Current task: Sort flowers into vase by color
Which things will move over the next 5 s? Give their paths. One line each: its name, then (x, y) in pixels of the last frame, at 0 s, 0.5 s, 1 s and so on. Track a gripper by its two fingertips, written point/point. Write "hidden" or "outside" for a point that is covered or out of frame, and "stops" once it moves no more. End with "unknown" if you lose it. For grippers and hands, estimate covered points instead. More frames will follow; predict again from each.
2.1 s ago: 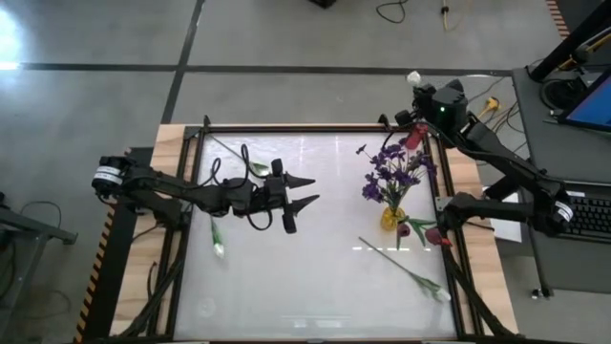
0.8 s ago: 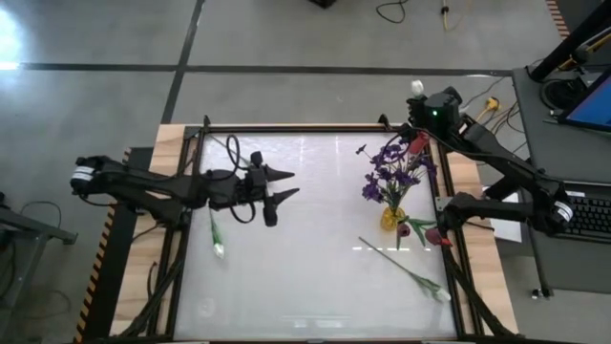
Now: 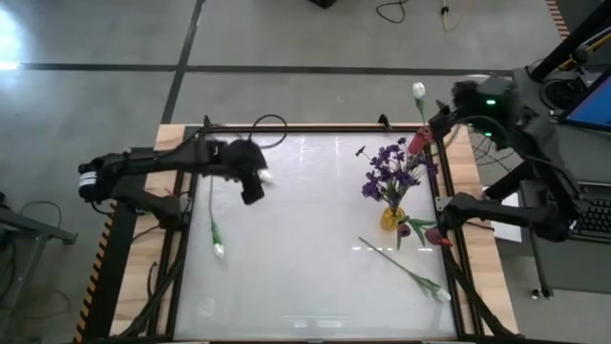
white tulip: (243, 160) (243, 160) (243, 160) (254, 154) (286, 126) (316, 103) (338, 105) (341, 104) (343, 100) (346, 96) (363, 93)
robot's left gripper: (258, 171)/(262, 181) (250, 164)/(248, 172) (251, 160)/(247, 171) (265, 156)/(265, 157) (296, 123)/(296, 123) (317, 97)/(317, 97) (342, 104)/(342, 104) (343, 101)/(343, 101) (343, 100)/(343, 100) (344, 101)/(344, 101) (331, 102)/(333, 112)
robot's right gripper: (437, 100)/(450, 91) (447, 106)/(457, 95) (455, 115)/(464, 104) (442, 130)/(444, 114) (412, 115)/(411, 101) (357, 108)/(357, 92) (337, 113)/(337, 99) (339, 114)/(339, 103) (341, 112)/(341, 103) (340, 110)/(340, 107) (355, 90)/(355, 90)

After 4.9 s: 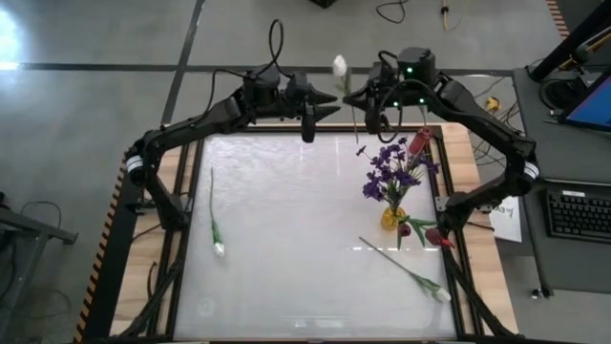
white tulip: (347, 94) (404, 91) (435, 96) (435, 103) (437, 107) (439, 109) (439, 109) (435, 112) (431, 116) (424, 119) (419, 122)
robot's left gripper: (337, 99)/(339, 107) (319, 112)/(321, 123) (316, 114)/(317, 124) (316, 116)/(318, 126) (316, 117)/(318, 127) (316, 118)/(317, 128) (316, 118)/(318, 128) (316, 120)/(318, 130) (316, 120)/(318, 130) (316, 120)/(318, 130) (316, 126)/(318, 137)
robot's right gripper: (346, 99)/(346, 99) (400, 80)/(400, 80) (433, 90)/(434, 89) (440, 95)/(440, 95) (442, 97)/(442, 97) (443, 96)/(443, 96) (443, 97)/(443, 97) (439, 103)/(439, 103) (435, 107)/(435, 107) (424, 113)/(424, 113) (419, 113)/(426, 113)

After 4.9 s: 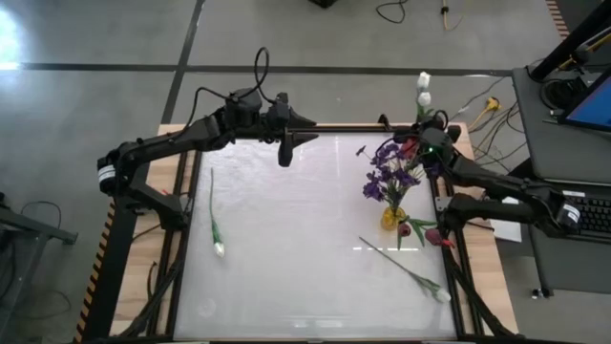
white tulip: (214, 220) (214, 220) (214, 220) (214, 220) (214, 220) (211, 221) (256, 186) (284, 125) (318, 133) (332, 135) (353, 116)
robot's left gripper: (316, 125)/(317, 136) (322, 163)/(320, 175) (266, 214)/(265, 223) (222, 228)/(216, 235) (221, 228)/(213, 234) (218, 232)/(218, 232) (267, 200)/(267, 200) (288, 125)/(288, 125) (327, 128)/(327, 128) (336, 132)/(336, 132) (326, 132)/(328, 138)
robot's right gripper: (419, 113)/(424, 113) (417, 107)/(432, 105) (429, 99)/(447, 93) (430, 100)/(448, 93) (433, 102)/(451, 94) (436, 101)/(454, 93) (420, 105)/(432, 87) (364, 127)/(361, 105) (332, 145)/(331, 125) (333, 141)/(333, 131) (337, 131)/(337, 131)

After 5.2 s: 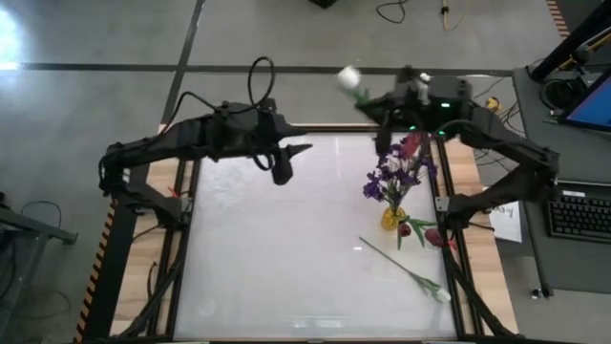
white tulip: (366, 103) (431, 90) (439, 97) (435, 102) (434, 105) (430, 112) (425, 119) (424, 123) (424, 125) stops
robot's left gripper: (309, 134)/(312, 145) (304, 144)/(306, 155) (306, 146)/(308, 157) (304, 150)/(306, 161) (304, 150)/(306, 161) (304, 152)/(307, 163) (307, 157)/(308, 167) (307, 158)/(308, 166) (308, 163)/(309, 171) (313, 182)/(312, 191) (329, 212)/(327, 221)
robot's right gripper: (359, 105)/(359, 105) (430, 78)/(431, 78) (432, 89)/(433, 89) (440, 95)/(440, 95) (433, 97)/(434, 97) (428, 104)/(429, 104) (425, 103)/(435, 104) (423, 98)/(437, 96) (416, 101)/(434, 98) (421, 98)/(439, 94) (402, 146)/(397, 131)

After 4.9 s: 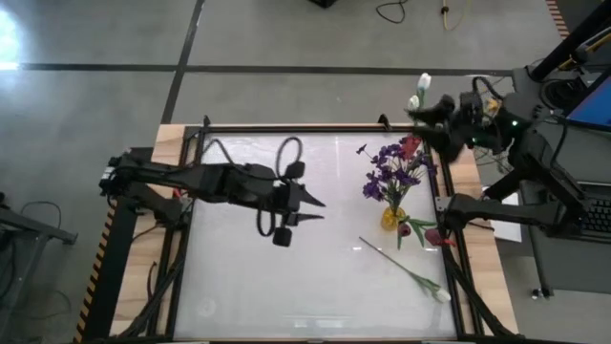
white tulip: (411, 273) (411, 273) (411, 273) (411, 273) (411, 273) (411, 273) (411, 273) (403, 275) (396, 276) stops
robot's left gripper: (324, 206)/(323, 215) (342, 224)/(340, 232) (339, 222)/(337, 230) (336, 223)/(334, 231) (331, 224)/(328, 232) (329, 224)/(327, 232) (329, 229)/(326, 236) (330, 229)/(327, 237) (341, 242)/(338, 251) (364, 252)/(358, 266) (368, 258)/(364, 268)
robot's right gripper: (404, 126)/(404, 112) (417, 213)/(400, 198) (449, 283)/(426, 270) (433, 340)/(420, 323) (431, 306)/(440, 293) (424, 297)/(433, 285) (422, 294)/(429, 284) (422, 287)/(423, 284) (411, 280)/(411, 280) (399, 280)/(399, 280) (399, 279)/(400, 279)

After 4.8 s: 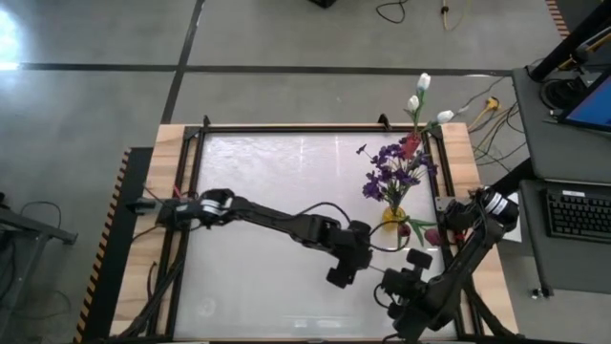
white tulip: (392, 276) (392, 277) (392, 277) (385, 273) (374, 268) (353, 278) (355, 264) (358, 250) (359, 242) (384, 184) (417, 106)
robot's left gripper: (365, 255)/(360, 267) (369, 260)/(366, 266) (365, 262)/(365, 262) (357, 261)/(357, 261) (338, 247)/(338, 247) (328, 244)/(328, 244) (336, 235)/(336, 235) (331, 231)/(331, 231) (329, 229)/(329, 229) (315, 195)/(315, 207) (299, 183)/(300, 198)
robot's right gripper: (399, 279)/(399, 279) (399, 279)/(400, 278) (398, 279)/(399, 279) (383, 284)/(387, 265) (406, 267)/(410, 242) (386, 255)/(394, 231) (358, 245)/(364, 223) (345, 248)/(350, 226) (348, 232)/(348, 230) (344, 182)/(344, 182) (408, 103)/(408, 103)

